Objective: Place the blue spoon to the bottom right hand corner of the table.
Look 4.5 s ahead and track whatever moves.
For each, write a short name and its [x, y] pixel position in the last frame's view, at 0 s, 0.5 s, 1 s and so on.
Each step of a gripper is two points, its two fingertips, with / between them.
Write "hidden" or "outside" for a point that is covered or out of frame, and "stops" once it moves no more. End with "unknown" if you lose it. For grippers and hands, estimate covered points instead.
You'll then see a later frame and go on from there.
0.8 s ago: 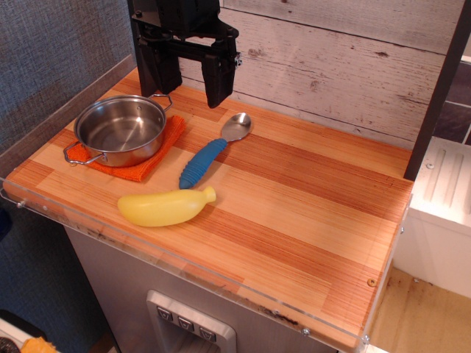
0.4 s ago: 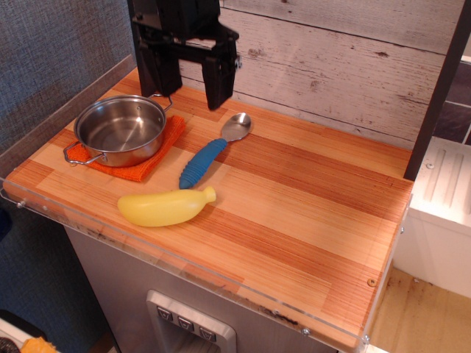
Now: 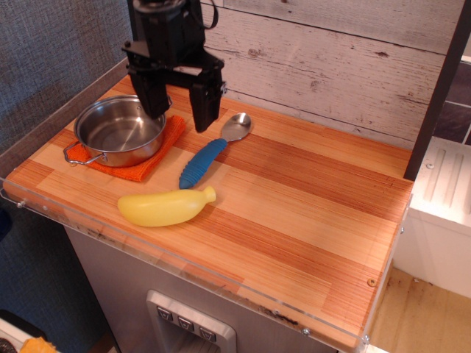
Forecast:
blue-handled spoon: [215, 149] [215, 149] [215, 149] [215, 149] [219, 147] [277, 152] [310, 185] [328, 243] [336, 256] [338, 256]
black robot gripper: [154, 118]/[200, 132] [170, 143]/[215, 156] [186, 160]/[229, 172] [198, 157]/[222, 165] [203, 155]/[224, 163] [262, 159]/[288, 168] [294, 189]/[324, 198] [312, 247]/[342, 257] [313, 261]/[349, 272] [298, 213]/[356, 226]

